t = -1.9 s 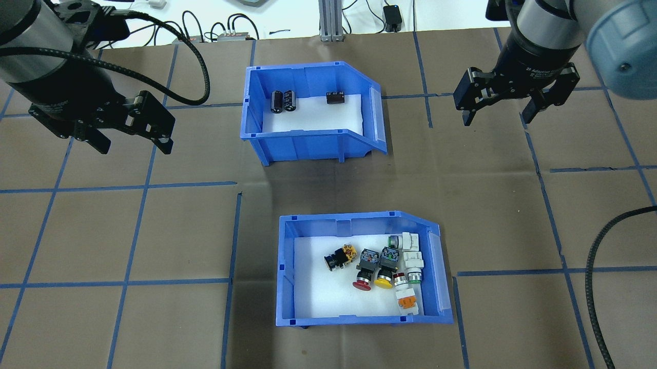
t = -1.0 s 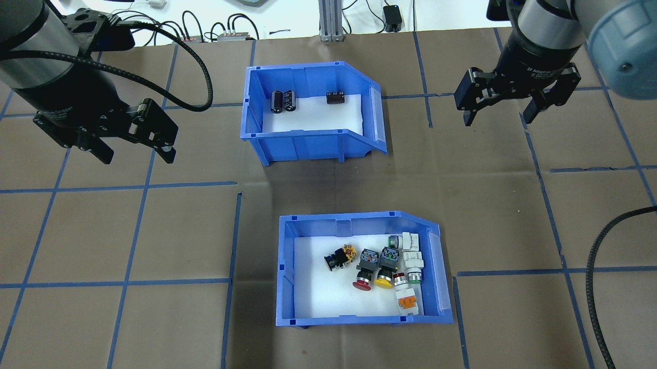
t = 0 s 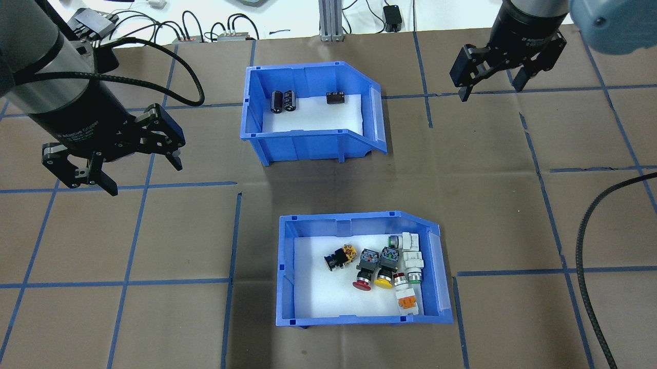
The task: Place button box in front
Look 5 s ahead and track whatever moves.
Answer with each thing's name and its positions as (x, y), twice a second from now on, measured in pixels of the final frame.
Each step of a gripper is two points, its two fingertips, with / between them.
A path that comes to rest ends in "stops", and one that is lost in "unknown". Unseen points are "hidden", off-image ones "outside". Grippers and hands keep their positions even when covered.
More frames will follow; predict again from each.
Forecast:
blue bin with push buttons: (363, 270) (363, 270) (363, 270) (363, 270) (363, 270) (363, 270) (363, 270) (363, 270) (366, 265) (363, 257) (319, 258)
blue bin with black capacitors: (313, 113) (313, 113) (313, 113) (313, 113) (313, 113) (313, 113) (313, 113) (313, 113) (313, 113) (316, 110) (336, 90)
robot's left gripper: (118, 188)/(178, 166) (163, 230)/(212, 186) (249, 295)/(270, 237) (308, 323)/(310, 266) (326, 331)/(323, 277) (341, 334)/(338, 282) (348, 339)/(346, 289) (355, 330)/(354, 304) (363, 317)/(363, 317) (372, 311)/(372, 311) (325, 319)/(325, 319)
robot's right gripper: (464, 97)/(515, 88) (441, 69)/(479, 47) (397, 71)/(418, 40) (331, 90)/(342, 58) (289, 126)/(294, 94) (292, 147)/(295, 116) (291, 160)/(294, 129) (289, 158)/(291, 136) (295, 150)/(295, 140) (301, 139)/(301, 139) (312, 120)/(312, 120)

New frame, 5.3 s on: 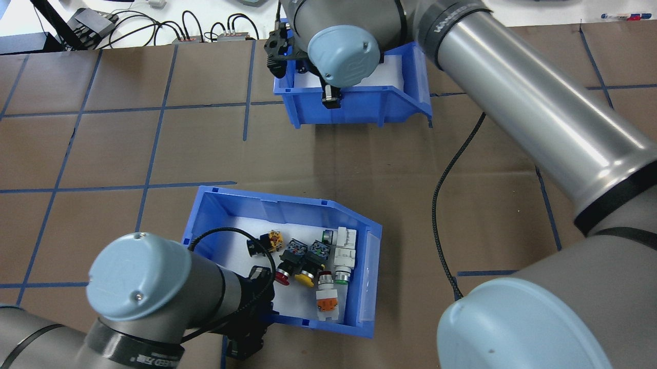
blue bin with push buttons: (283, 260) (242, 226) (225, 165) (253, 118) (296, 85) (323, 82) (341, 89) (339, 97) stops
blue bin with black capacitors: (352, 75) (430, 52) (514, 53) (555, 79) (579, 110) (579, 116) (577, 124) (566, 133) (543, 147) (493, 163) (448, 188)
robot's left gripper: (274, 318)/(274, 318) (223, 286)/(223, 286) (214, 213)/(214, 213) (242, 148)/(242, 148) (294, 120)/(294, 119) (328, 115)/(328, 110) (340, 133)/(342, 106) (331, 127)/(334, 99) (247, 120)/(270, 85) (143, 122)/(195, 102) (107, 139)/(163, 137)
robot's right gripper: (338, 99)/(338, 99) (418, 69)/(418, 69) (513, 77)/(513, 77) (577, 119)/(577, 119) (591, 145)/(591, 145) (591, 149)/(591, 149) (586, 160)/(586, 160) (582, 165)/(582, 165) (549, 183)/(549, 183) (488, 202)/(488, 202) (438, 229)/(438, 229)

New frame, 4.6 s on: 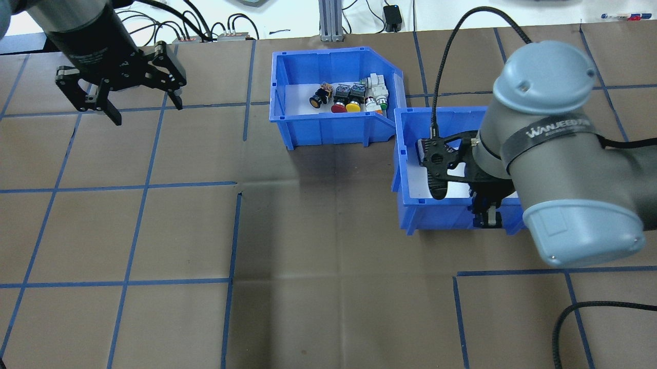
blue bin with black capacitors: (481, 169) (439, 193) (401, 205) (385, 215) (377, 222) (376, 227) stops
robot's left gripper: (126, 121)/(181, 107) (107, 141)/(163, 140) (120, 141)/(175, 144) (135, 142)/(192, 147) (129, 142)/(188, 147) (123, 140)/(183, 146) stops
robot's right gripper: (475, 208)/(475, 208) (430, 234)/(430, 234) (394, 248)/(394, 248) (373, 258)/(373, 258) (364, 276)/(364, 257) (361, 289)/(361, 242) (358, 270)/(360, 223) (383, 233)/(392, 185) (438, 171)/(471, 133) (461, 129)/(512, 116) (461, 110)/(515, 109)

